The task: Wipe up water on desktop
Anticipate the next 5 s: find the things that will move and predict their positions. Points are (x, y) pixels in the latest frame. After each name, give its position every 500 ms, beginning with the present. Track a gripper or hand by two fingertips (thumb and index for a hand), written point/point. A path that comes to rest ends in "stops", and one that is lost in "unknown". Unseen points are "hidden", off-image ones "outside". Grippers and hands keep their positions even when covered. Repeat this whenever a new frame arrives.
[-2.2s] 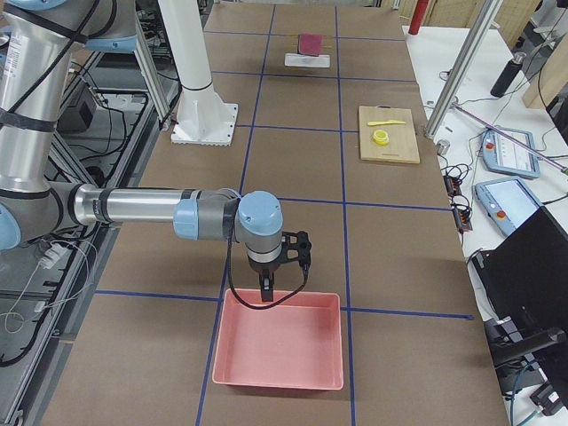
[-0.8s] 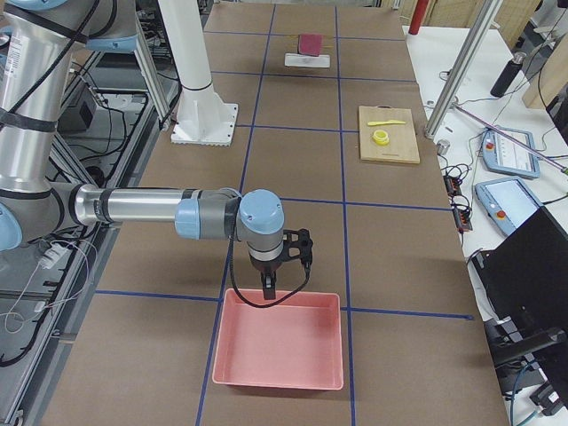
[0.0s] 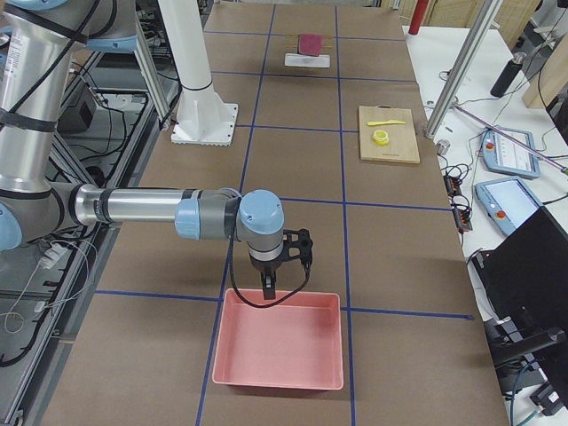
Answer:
robot's left gripper: (313, 0)/(312, 6) (313, 2)/(311, 7) (315, 8)/(315, 12) (316, 17)/(316, 21) (316, 24)/(315, 28) (317, 29)/(317, 36) (314, 32)/(315, 39) (313, 38)/(314, 43) stops
robot's right gripper: (269, 261)/(271, 293) (269, 259)/(271, 291) (271, 248)/(274, 279) (273, 242)/(279, 273) stops

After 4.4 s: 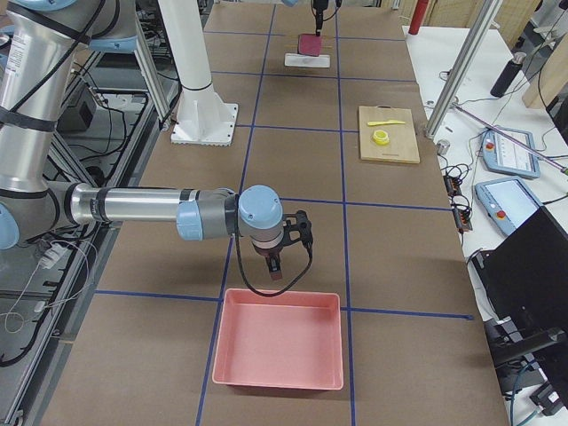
pink cloth: (310, 44) (310, 44) (310, 44) (311, 43) (320, 44) (326, 49) (326, 56) (325, 64) (325, 72) (326, 80) (323, 83)
robot's left gripper: (313, 40)/(313, 43) (313, 41)/(313, 42) (313, 41)/(313, 41) (312, 38)/(312, 38) (323, 36)/(323, 36) (332, 38)/(332, 38) (330, 48)/(330, 48) (328, 56)/(328, 56) (331, 61)/(331, 61) (333, 68)/(333, 68) (332, 69)/(332, 69)
robot's right gripper: (270, 242)/(276, 272) (270, 242)/(276, 272) (270, 242)/(276, 272) (270, 242)/(276, 271) (280, 230)/(289, 259) (306, 195)/(316, 220) (319, 150)/(328, 173) (312, 121)/(322, 142) (304, 96)/(314, 115) (297, 79)/(308, 96) (293, 74)/(304, 90)

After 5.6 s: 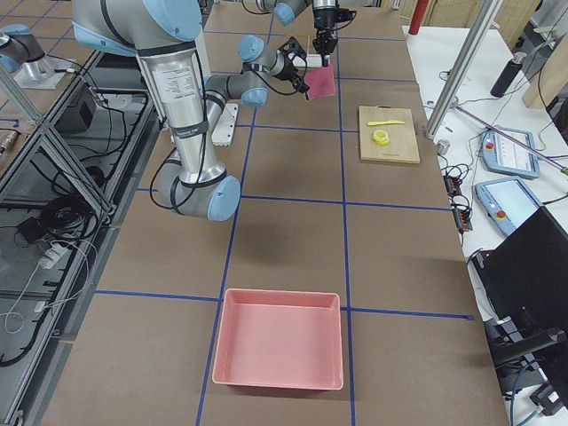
pink cloth: (319, 83) (317, 83) (315, 83) (314, 83) (314, 83) (312, 92) (309, 112) (300, 136) (296, 156) (299, 169) (302, 182)
hand on the left: outside outside outside (96, 116)/(90, 121) (79, 178)/(74, 184) (70, 231)/(66, 237) (70, 273)/(65, 280) (51, 298)/(46, 306) (44, 304)/(39, 313) (60, 286)/(54, 296) (75, 269)/(69, 279)
hand on the right: outside outside outside (130, 116)/(136, 128) (110, 199)/(118, 208) (99, 246)/(107, 253) (96, 259)/(102, 265) outside outside outside (84, 256)/(93, 264)
robot's left gripper: (327, 69)/(327, 69) (326, 69)/(326, 69) (324, 69)/(324, 69) (321, 70)/(321, 70) (320, 70)/(320, 70) (318, 67)/(322, 67) (327, 50)/(340, 47) (330, 46)/(343, 43) (329, 46)/(342, 43) (329, 44)/(341, 41) (333, 36)/(341, 35)
robot's right gripper: (297, 73)/(308, 89) (302, 74)/(312, 89) (301, 74)/(310, 88) (304, 77)/(309, 84) (307, 80)/(307, 81) (307, 83)/(308, 84) (304, 107)/(304, 108) (293, 133)/(293, 134) (292, 165)/(292, 166) (291, 204)/(291, 205) (299, 196)/(299, 197)

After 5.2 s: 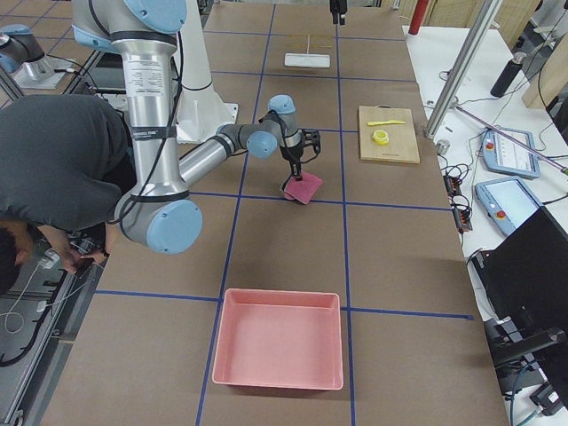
pink cloth: (303, 187) (297, 179) (292, 171) (291, 190) (288, 197) (283, 169) (291, 160) (299, 151) (298, 187) (293, 241) (289, 282)
hand on the left: (81, 263)/(75, 272) (78, 264)/(73, 273) (74, 265)/(72, 274) (37, 266)/(34, 274) (6, 266)/(2, 273) outside outside outside outside outside outside
hand on the right: (84, 256)/(93, 264) (88, 256)/(96, 266) (92, 256)/(99, 268) (79, 259)/(77, 269) (56, 268)/(52, 275) (34, 275)/(41, 279) (50, 239)/(57, 241) (65, 203)/(73, 204) outside outside outside
robot's left gripper: (333, 29)/(340, 30) (335, 14)/(336, 17) (334, 5)/(333, 10) (333, 4)/(332, 9) (330, 4)/(329, 10) (329, 2)/(328, 8) (329, 2)/(328, 8) (327, 2)/(326, 8) (322, 3)/(321, 9) stops
robot's right gripper: (299, 179)/(299, 180) (282, 142)/(282, 143) (284, 152)/(284, 153) (289, 198)/(289, 199) (289, 192)/(289, 193) (276, 153)/(276, 154) (278, 126)/(278, 127) (295, 132)/(295, 133) (306, 174)/(306, 175) (300, 236)/(300, 237) (279, 278)/(279, 280)

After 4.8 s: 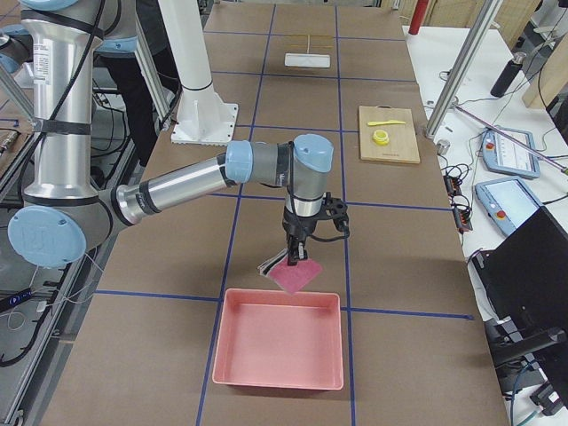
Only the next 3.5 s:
pink cloth: (291, 272) (287, 295) (284, 319) (280, 338) stops
robot's right gripper: (291, 263)/(291, 264) (273, 295)/(273, 296) (278, 317)/(278, 322) (282, 303)/(284, 327) (301, 274)/(307, 305) stops

